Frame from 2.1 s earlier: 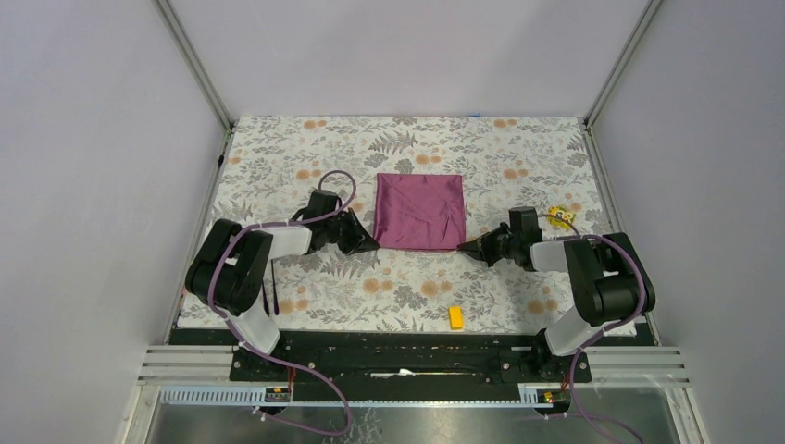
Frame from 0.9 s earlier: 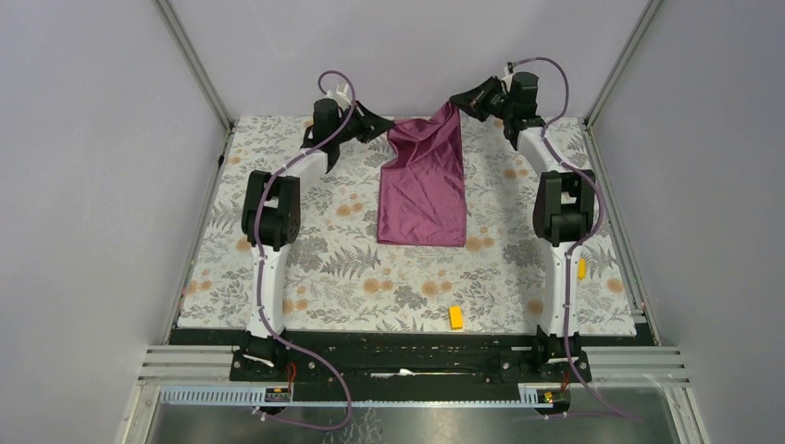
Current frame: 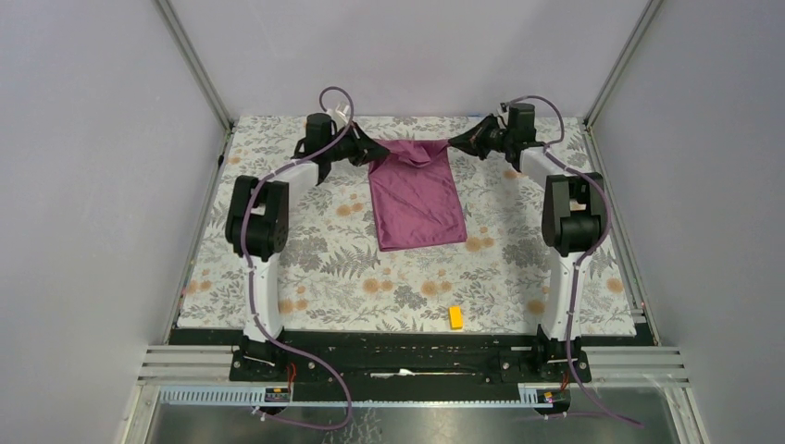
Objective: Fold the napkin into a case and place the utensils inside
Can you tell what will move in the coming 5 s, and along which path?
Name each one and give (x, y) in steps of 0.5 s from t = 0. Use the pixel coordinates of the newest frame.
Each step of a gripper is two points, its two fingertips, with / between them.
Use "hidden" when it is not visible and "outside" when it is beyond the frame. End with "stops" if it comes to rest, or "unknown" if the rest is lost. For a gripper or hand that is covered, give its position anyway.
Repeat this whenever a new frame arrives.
magenta cloth napkin: (416, 196) (417, 205) (415, 210) (414, 213) (414, 215) (413, 218) stops
robot's left gripper: (388, 150)/(388, 150) (391, 217)/(391, 217) (387, 233)/(387, 233) (387, 246)/(387, 246) (389, 248)/(389, 248) (389, 257)/(389, 257) (388, 262)/(388, 262) (391, 263)/(392, 262) (365, 263)/(376, 256) (406, 248)/(413, 243) (395, 266)/(402, 261)
robot's right gripper: (450, 142)/(450, 142) (453, 190)/(453, 190) (455, 210)/(455, 210) (457, 220)/(457, 220) (458, 218)/(458, 218) (458, 221)/(458, 221) (459, 225)/(459, 225) (460, 227)/(460, 227) (466, 222)/(478, 230) (443, 214)/(453, 222) (444, 228)/(456, 238)

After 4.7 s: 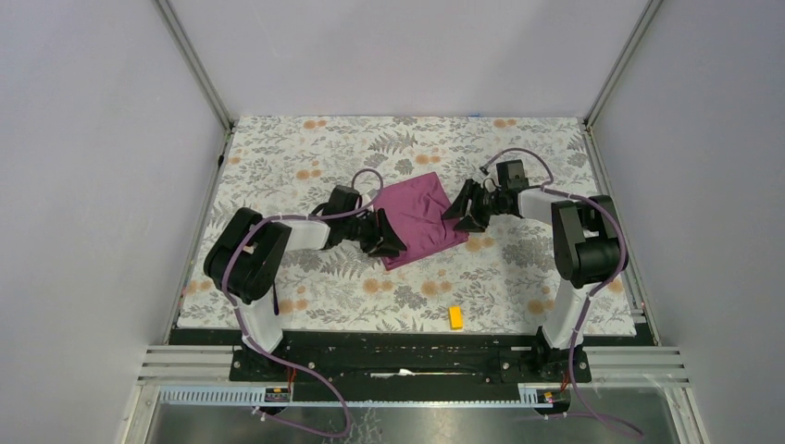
robot's left gripper: (400, 253)/(407, 249) (392, 266)/(402, 260) (384, 212)/(393, 202) (376, 224)/(386, 214) (375, 215)/(387, 204) (368, 205)/(380, 193) (382, 202)/(397, 192) (383, 254)/(397, 244) (389, 249)/(403, 241) (384, 267)/(398, 259) (384, 268)/(398, 259)
robot's right gripper: (442, 218)/(454, 227) (445, 225)/(458, 236) (416, 185)/(429, 198) (403, 172)/(415, 187) (413, 162)/(425, 179) (406, 162)/(417, 179) (412, 162)/(427, 177) (440, 207)/(452, 214) (458, 238)/(465, 242) stops

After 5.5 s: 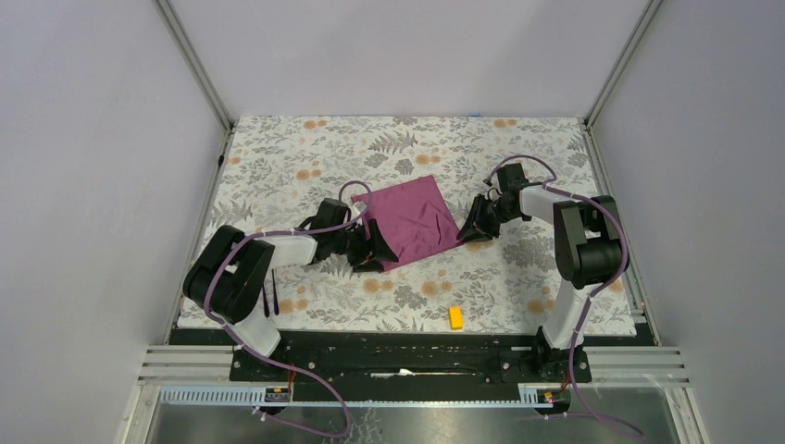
robot's left gripper: (385, 268)/(398, 260) (385, 268)/(399, 260) (386, 268)/(399, 259) (386, 268)/(400, 260) (387, 268)/(400, 260) (385, 262)/(399, 253) (382, 271)/(387, 267) (379, 275)/(386, 269) (378, 262)/(381, 260) (378, 268)/(379, 267) (377, 269)/(378, 268)
robot's right gripper: (458, 237)/(463, 240) (458, 235)/(463, 238) (459, 235)/(462, 237) (458, 233)/(462, 235) (458, 234)/(462, 237) (459, 235)/(459, 235) (413, 209)/(413, 209) (380, 206)/(380, 206) (374, 201)/(374, 201) (371, 202)/(371, 202) (367, 198)/(367, 198)

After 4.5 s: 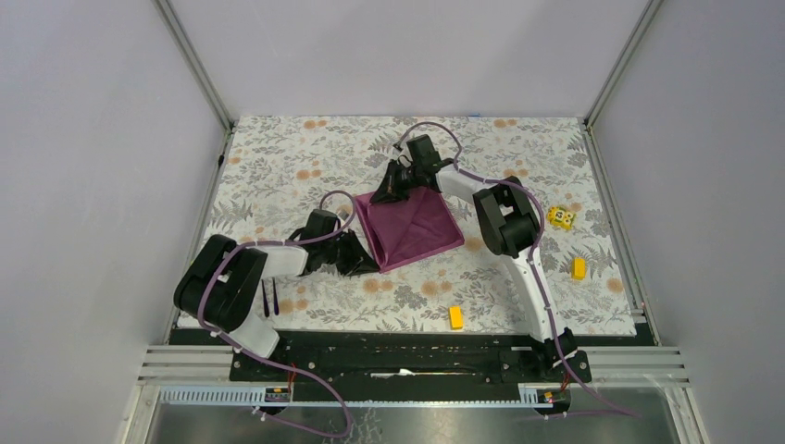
robot's left gripper: (378, 268)/(379, 267) (377, 269)/(378, 268) (377, 269)/(378, 268) (377, 269)/(378, 269) (377, 269)/(378, 269) (372, 271)/(376, 268) (380, 203)/(382, 200) (373, 192)/(373, 192) (364, 200)/(364, 200) (363, 201)/(364, 200) (386, 198)/(388, 196)
robot's right gripper: (371, 202)/(371, 202) (366, 198)/(366, 198) (362, 202)/(362, 202) (359, 199)/(359, 199) (358, 199)/(358, 199) (347, 176)/(356, 182) (411, 154)/(424, 164) (404, 173)/(416, 184) (400, 164)/(410, 176) (403, 166)/(412, 179) (400, 156)/(410, 171)

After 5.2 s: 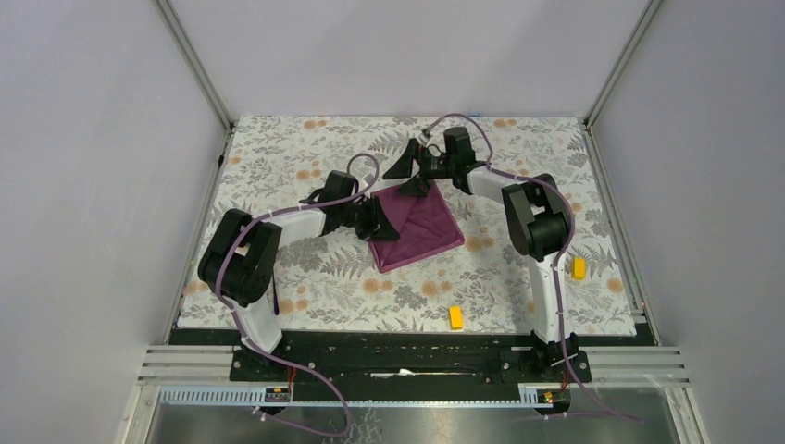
robot's left gripper: (397, 237)/(399, 235) (387, 263)/(389, 261) (382, 259)/(389, 253) (310, 220)/(328, 203) (305, 230)/(323, 211) (309, 235)/(326, 216) (310, 234)/(327, 215) (310, 235)/(327, 216) (310, 235)/(327, 216) (293, 251)/(313, 226) (323, 252)/(335, 226)
robot's right gripper: (384, 177)/(396, 191) (386, 196)/(397, 210) (384, 184)/(399, 196) (385, 218)/(402, 215) (370, 257)/(382, 251) (371, 261)/(378, 257) (371, 260)/(378, 256) (372, 262)/(379, 258) (371, 265)/(380, 260) (381, 256)/(381, 256) (383, 261)/(383, 261)

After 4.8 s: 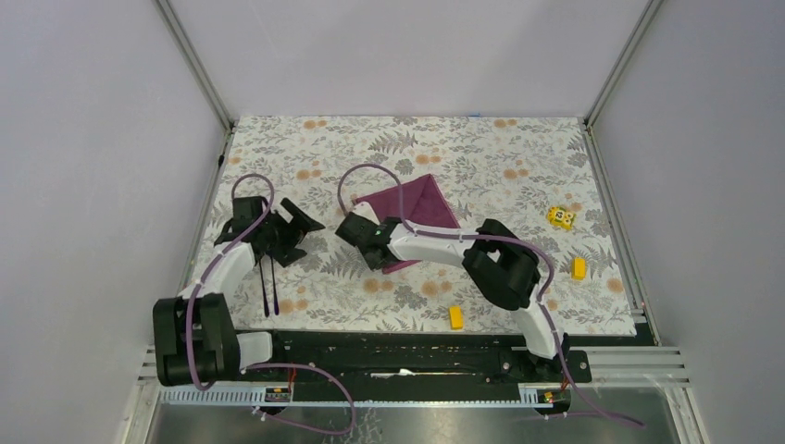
magenta cloth napkin: (408, 223) (406, 224) (406, 224) (406, 224) (406, 224) (369, 229) (328, 237) (339, 246) (365, 254) (368, 255) (375, 255)
robot's left gripper: (306, 252)/(323, 227) (345, 245)/(352, 219) (358, 230)/(363, 214) (356, 219)/(361, 208) (359, 213)/(361, 209) (335, 196)/(335, 196) (326, 165)/(326, 165) (388, 205)/(388, 205) (394, 200)/(412, 196) (356, 204)/(377, 198) (339, 212)/(361, 205)
robot's right gripper: (382, 259)/(382, 259) (387, 258)/(387, 258) (388, 254)/(388, 254) (388, 255)/(388, 255) (388, 255)/(388, 255) (360, 256)/(360, 256) (331, 242)/(331, 242) (399, 267)/(399, 267) (415, 278)/(420, 279) (408, 277)/(419, 278) (418, 279)/(418, 279)

